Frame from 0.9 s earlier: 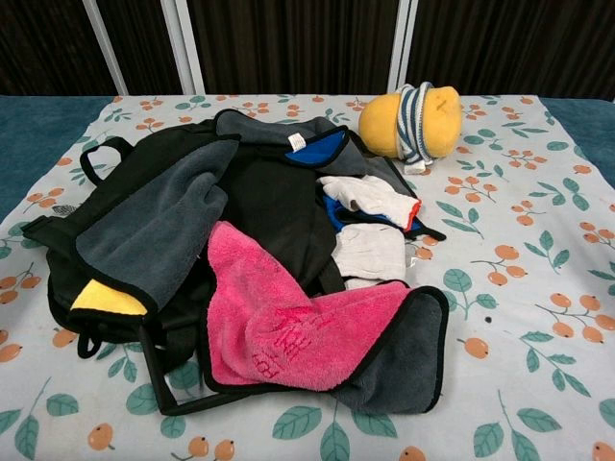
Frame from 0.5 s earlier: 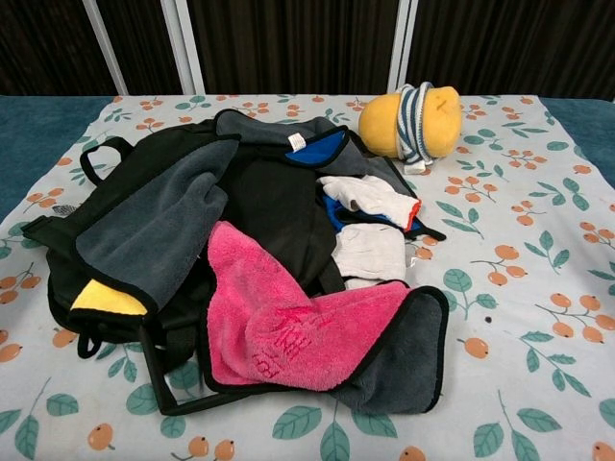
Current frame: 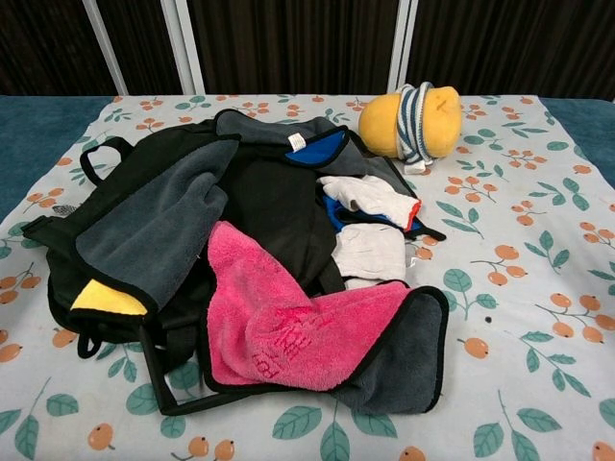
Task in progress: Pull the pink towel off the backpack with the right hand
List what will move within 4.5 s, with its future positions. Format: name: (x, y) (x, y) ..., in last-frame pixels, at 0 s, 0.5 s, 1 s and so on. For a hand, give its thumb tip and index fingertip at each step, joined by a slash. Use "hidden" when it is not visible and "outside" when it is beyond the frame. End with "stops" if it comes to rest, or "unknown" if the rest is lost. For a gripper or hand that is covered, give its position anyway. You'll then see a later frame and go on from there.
pink and gray towel: (318, 335) (318, 335) (318, 335) (318, 335) (319, 338) (327, 341) (373, 274) (460, 184) (563, 80) (586, 34)
right robot hand: outside (613, 312)/(534, 181) (529, 353)/(439, 214) (457, 382)/(363, 247) (427, 361)/(378, 303) (437, 347)/(409, 326) (498, 202)/(475, 181) (535, 115)/(514, 94) outside outside

